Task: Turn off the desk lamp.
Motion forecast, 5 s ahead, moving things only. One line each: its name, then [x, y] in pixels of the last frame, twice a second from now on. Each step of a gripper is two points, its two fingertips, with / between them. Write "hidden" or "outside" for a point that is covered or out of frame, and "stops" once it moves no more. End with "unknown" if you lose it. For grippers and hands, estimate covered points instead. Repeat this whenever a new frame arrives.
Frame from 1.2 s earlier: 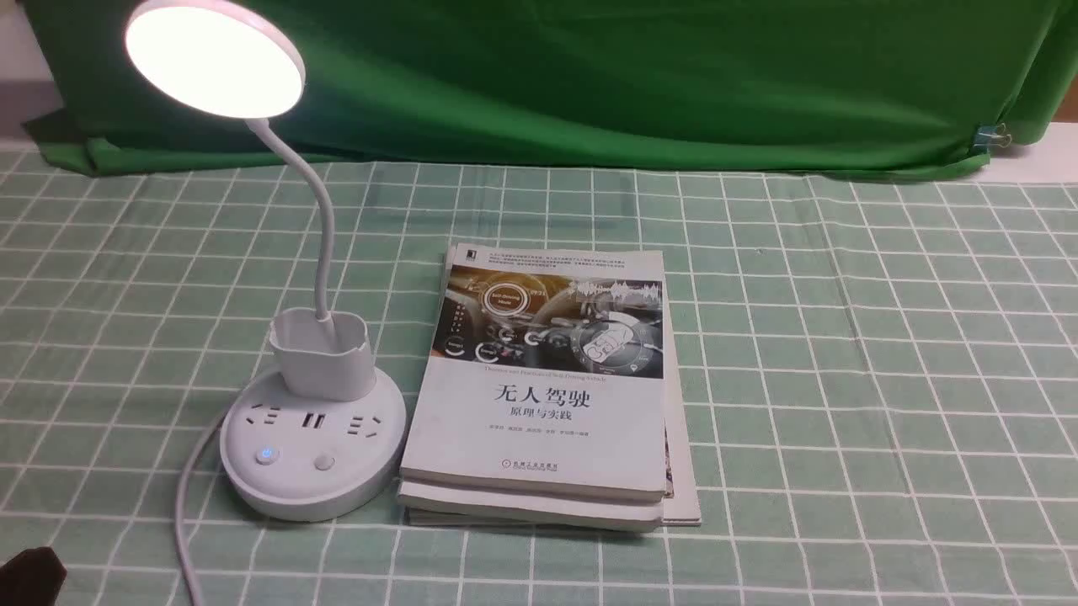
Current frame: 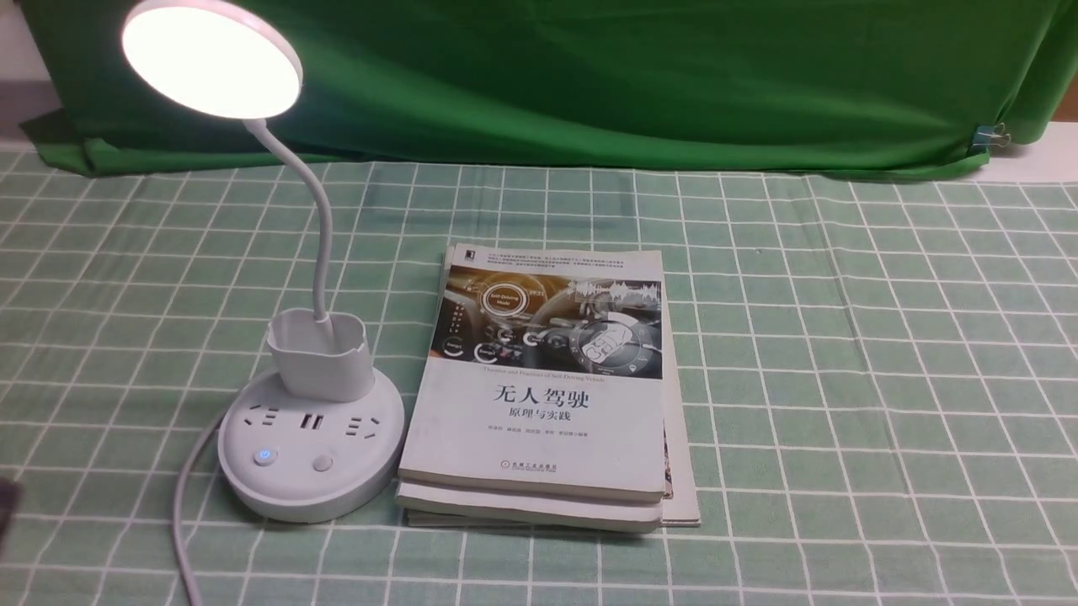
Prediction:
robot's left gripper: outside [161, 525]/[161, 525] [308, 491]/[308, 491] [321, 460]/[321, 460] [328, 471]/[328, 471] [326, 432]/[326, 432] [326, 464]/[326, 464] [324, 431]/[324, 431] [295, 398]/[295, 398] [140, 485]/[140, 485] [136, 527]/[136, 527]

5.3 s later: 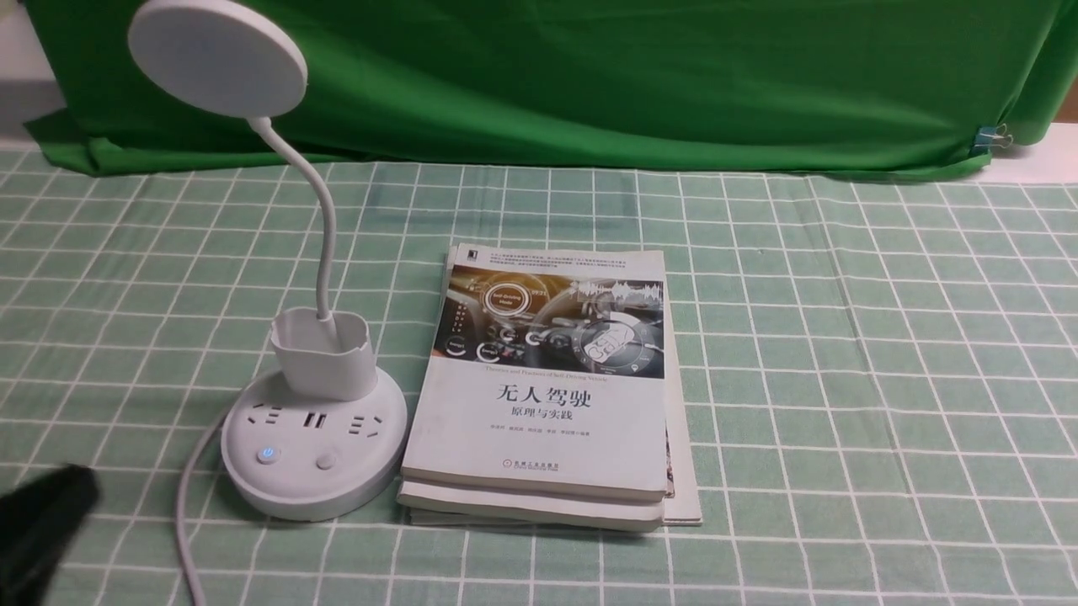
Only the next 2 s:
robot's left gripper: [89, 499]/[89, 499] [10, 567]/[10, 567] [29, 584]/[29, 584] stops

